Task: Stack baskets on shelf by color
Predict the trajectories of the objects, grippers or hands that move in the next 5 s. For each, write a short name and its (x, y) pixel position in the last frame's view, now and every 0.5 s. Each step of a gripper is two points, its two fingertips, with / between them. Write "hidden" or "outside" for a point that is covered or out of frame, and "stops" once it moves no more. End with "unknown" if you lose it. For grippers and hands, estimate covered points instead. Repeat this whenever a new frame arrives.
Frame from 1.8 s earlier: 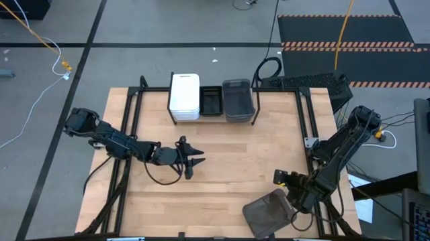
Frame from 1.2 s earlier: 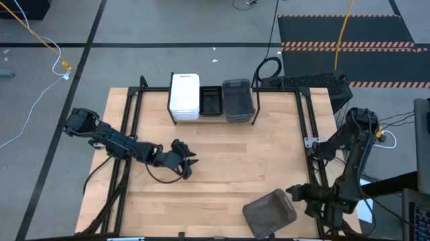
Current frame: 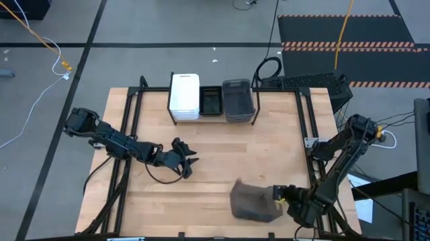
gray translucent basket: (256, 201) (261, 175) (262, 160) (261, 161) (251, 160) (229, 139) (233, 77) (235, 88) (241, 93) (240, 97) (240, 98)
robot's right gripper: (276, 192)/(275, 192) (276, 190)/(276, 190) (281, 180)/(281, 179) (272, 187)/(271, 179) (270, 193)/(269, 192) (244, 158)/(244, 157) (242, 101)/(242, 101) (247, 107)/(247, 107) (250, 111)/(250, 111) (246, 109)/(246, 106) (247, 114)/(247, 109)

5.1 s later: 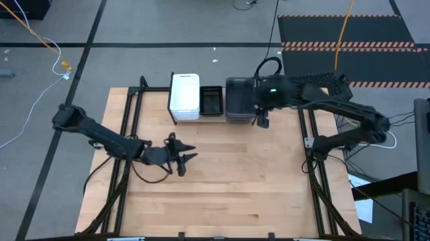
robot's left gripper: (196, 148)/(198, 154) (176, 129)/(179, 136) (167, 126)/(169, 132) (166, 127)/(168, 133) (168, 138)/(169, 145) (171, 138)/(171, 141) stops
robot's right gripper: (246, 110)/(247, 105) (261, 137)/(260, 133) (271, 147)/(270, 145) stops

